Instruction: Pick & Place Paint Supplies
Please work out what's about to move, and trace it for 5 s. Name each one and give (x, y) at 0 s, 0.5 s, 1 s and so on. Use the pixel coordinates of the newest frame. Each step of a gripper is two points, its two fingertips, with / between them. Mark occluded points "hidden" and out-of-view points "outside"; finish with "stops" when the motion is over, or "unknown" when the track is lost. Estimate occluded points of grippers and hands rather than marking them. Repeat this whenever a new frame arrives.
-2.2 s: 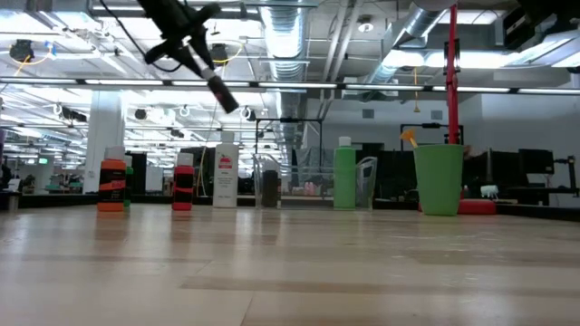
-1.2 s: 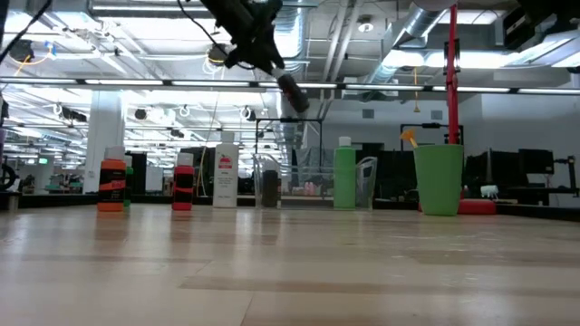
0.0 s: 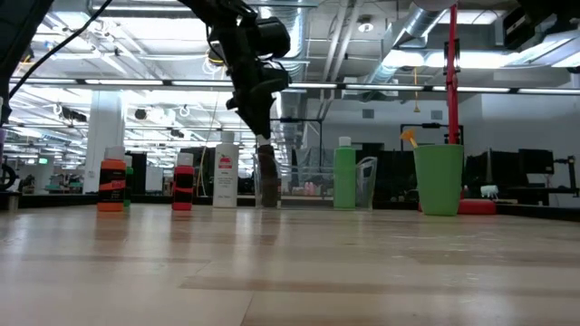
brown paint bottle: (267, 160) (271, 165) (271, 173) (268, 179) (269, 179) (271, 179) (270, 182) stops
robot's left gripper: (260, 134)/(264, 134) (265, 143)/(268, 143) (266, 142)/(269, 142) (261, 152)/(264, 152) (263, 151)/(267, 151) (265, 151)/(270, 152) (264, 157)/(269, 158) (263, 157)/(268, 158) (264, 157)/(268, 158) (261, 156)/(269, 158) (262, 146)/(270, 148)

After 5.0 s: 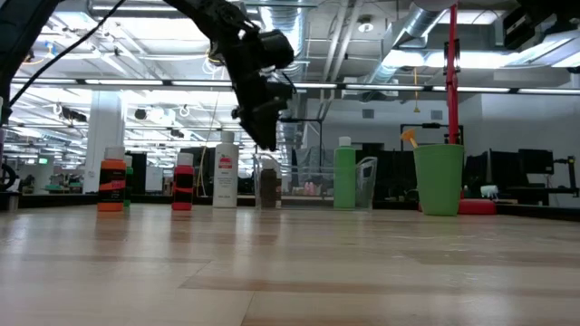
pink-red paint bottle: (183, 182) (183, 182) (183, 182) (183, 182) (183, 182) (183, 182) (183, 182) (220, 151) (271, 102) (299, 108) (289, 133)
robot's left gripper: (262, 146)/(270, 148) (226, 91)/(237, 88) (174, 109)/(189, 105) (169, 145)/(183, 144) (174, 152)/(189, 151) (173, 157)/(185, 156) (178, 156)/(183, 156) (213, 124)/(218, 121) (254, 76)/(259, 72) (288, 81)/(292, 78) (281, 105)/(284, 103)

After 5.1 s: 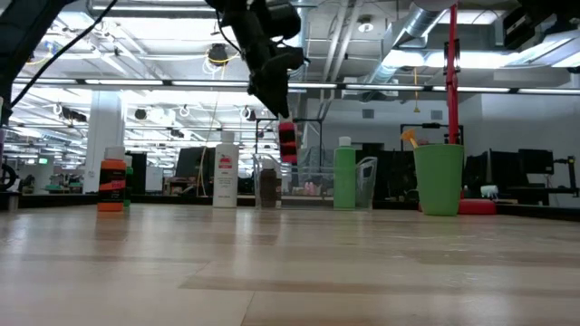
pink-red paint bottle: (287, 139) (279, 155) (268, 171) (271, 176) (271, 182) stops
robot's left gripper: (281, 113)/(283, 112) (274, 131)/(277, 130) (265, 145)/(267, 145) (266, 152)/(269, 152) (266, 158)/(269, 158) (265, 158)/(269, 158) (263, 158)/(268, 158) (260, 104)/(267, 101) (197, 53)/(208, 49) (126, 117)/(143, 118) (112, 139)/(130, 142)

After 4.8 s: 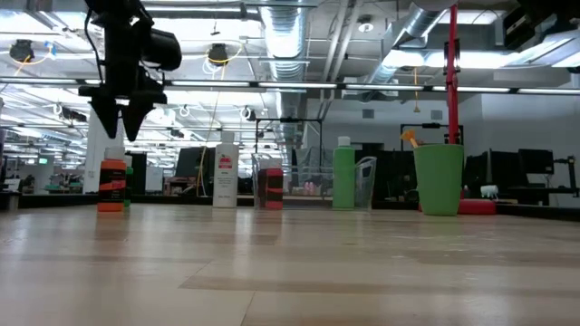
small green paint bottle: (124, 181) (124, 181) (125, 181) (126, 181) (137, 172) (185, 126) (237, 101) (282, 120) (297, 151) (293, 168) (288, 175)
robot's left gripper: (106, 134)/(124, 137) (106, 150)/(124, 153) (112, 155)/(129, 158) (113, 164)/(126, 166) (124, 161)/(131, 162) (172, 110)/(179, 109) (227, 79)/(234, 76) (279, 98)/(285, 95) (293, 136)/(299, 135) (287, 147)/(291, 147) (278, 160)/(282, 160)

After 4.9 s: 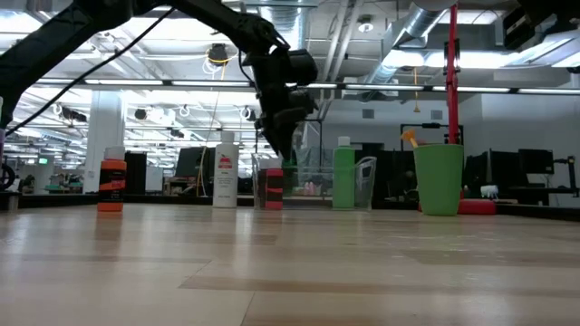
small green paint bottle: (289, 174) (285, 179) (283, 183) stops
robot's left gripper: (281, 156)/(284, 156) (276, 163)/(279, 163) (277, 165)/(280, 165) (277, 164)/(281, 165) (278, 163)/(282, 164) (275, 121)/(283, 119) (189, 46)/(200, 39) (126, 87)/(137, 80) (101, 124)/(113, 120) (104, 136)/(114, 137) (110, 150)/(117, 152)

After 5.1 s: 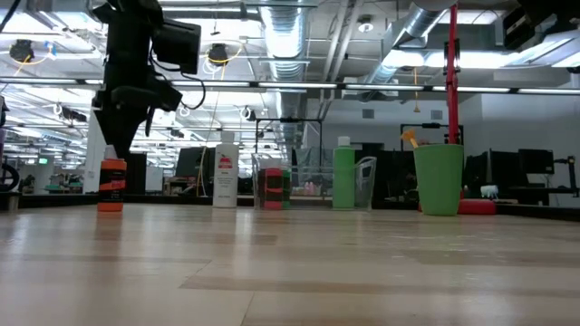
orange paint bottle: (112, 179) (110, 179) (120, 168) (195, 128) (252, 113) (281, 123) (291, 138) (296, 152) (291, 168) (285, 176) (284, 177)
robot's left gripper: (110, 151)/(117, 152) (97, 158)/(101, 159) (110, 143)/(116, 142) (183, 95)/(190, 91) (241, 95)/(247, 92) (271, 108)/(277, 105) (281, 120)/(287, 118) (286, 130)/(289, 129) (284, 150)/(287, 150) (277, 154)/(279, 154) (276, 157)/(277, 158)

